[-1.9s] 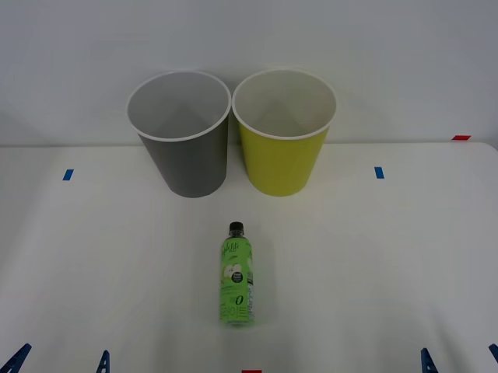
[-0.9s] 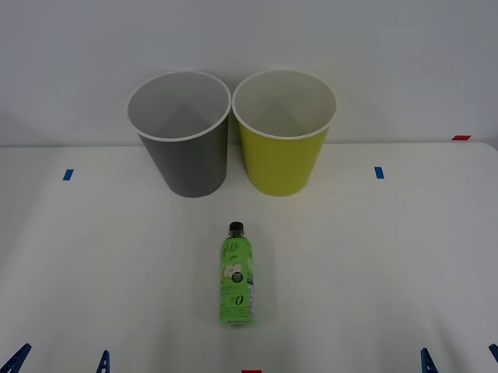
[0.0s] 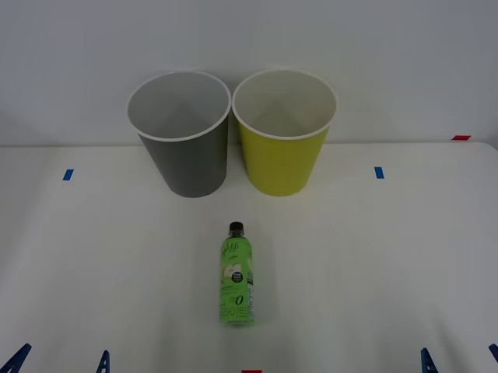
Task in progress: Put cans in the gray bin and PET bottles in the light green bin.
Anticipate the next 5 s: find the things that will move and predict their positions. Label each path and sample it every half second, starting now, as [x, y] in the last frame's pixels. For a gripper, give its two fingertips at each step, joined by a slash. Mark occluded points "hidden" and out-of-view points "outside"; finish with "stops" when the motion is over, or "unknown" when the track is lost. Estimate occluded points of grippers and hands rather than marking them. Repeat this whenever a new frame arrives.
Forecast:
robot's left gripper: [102, 355]/[31, 349] [102, 355]/[31, 349] [102, 355]/[31, 349] [103, 356]/[32, 349] [116, 349]/[52, 333] [134, 325]/[78, 300] [130, 305]/[78, 275] [135, 292]/[89, 257] [139, 296]/[99, 256] [155, 280]/[108, 257] [181, 273]/[134, 257]

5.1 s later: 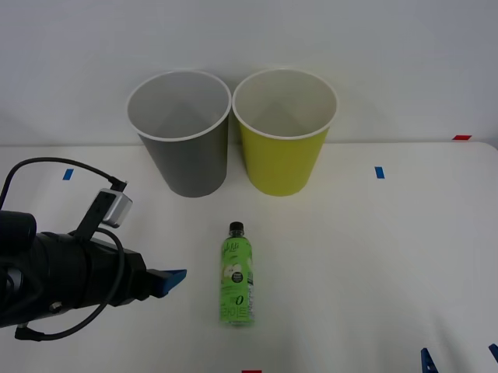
robot's left gripper: [184, 274]/[137, 258] [197, 269]/[149, 254] [221, 255]/[172, 247] [235, 257]/[185, 250] [250, 255]/[201, 250] [256, 258]/[208, 256] [257, 259]/[210, 258] [263, 260]/[218, 260] [260, 257]/[215, 255] [261, 262]/[216, 259] [262, 265]/[218, 261]

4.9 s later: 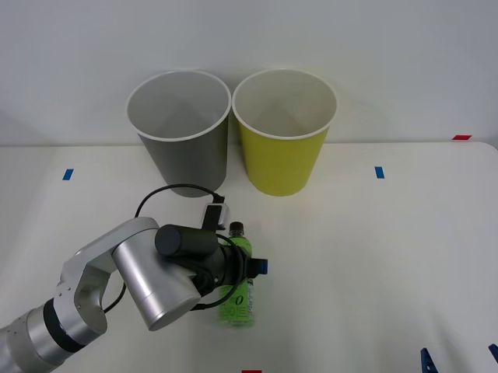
green-labeled PET bottle: [237, 276] [237, 276] [237, 276] [235, 278] [233, 281] [230, 273] [223, 255] [211, 236] [178, 207] [129, 173] [110, 121]
robot's left gripper: [262, 264]/[217, 261] [264, 265]/[221, 262] [268, 266]/[225, 262] [260, 266]/[232, 263] [246, 264]/[244, 264] [247, 258]/[245, 258] [238, 232]/[238, 232] [227, 211]/[227, 211] [198, 186]/[197, 186] [154, 141]/[153, 141] [112, 94]/[111, 93]

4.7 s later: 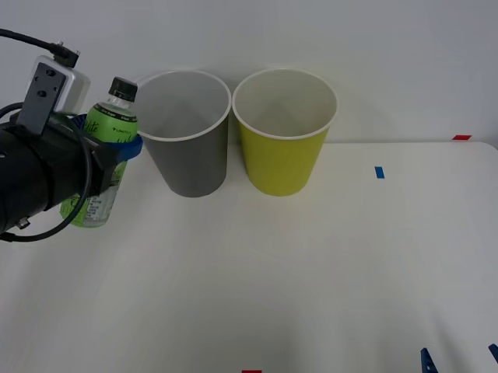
green-labeled PET bottle: [103, 155] [116, 90] [137, 31] [209, 13] [267, 11] [298, 11] [310, 17] [311, 23] [300, 84] [294, 103] [288, 121]
robot's left gripper: [126, 131]/[125, 130] [111, 42]/[110, 41] outside outside outside outside outside outside outside outside [327, 11]/outside

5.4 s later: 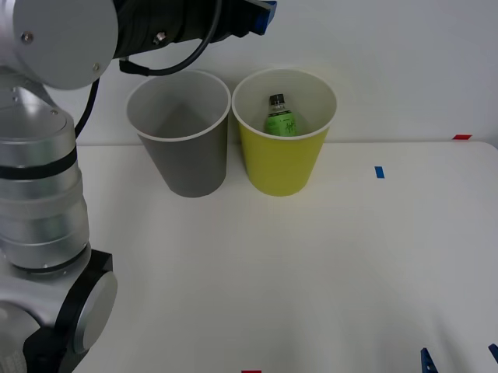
robot's left gripper: [270, 7]/outside [202, 44]/[133, 18] [160, 87]/[92, 69] [126, 131]/[62, 119] [107, 149]/[42, 143] [96, 206]/[31, 201] [82, 248]/[16, 246] [90, 296]/[24, 290] [88, 331]/[18, 327] [88, 338]/[18, 335] [88, 338]/[18, 335]

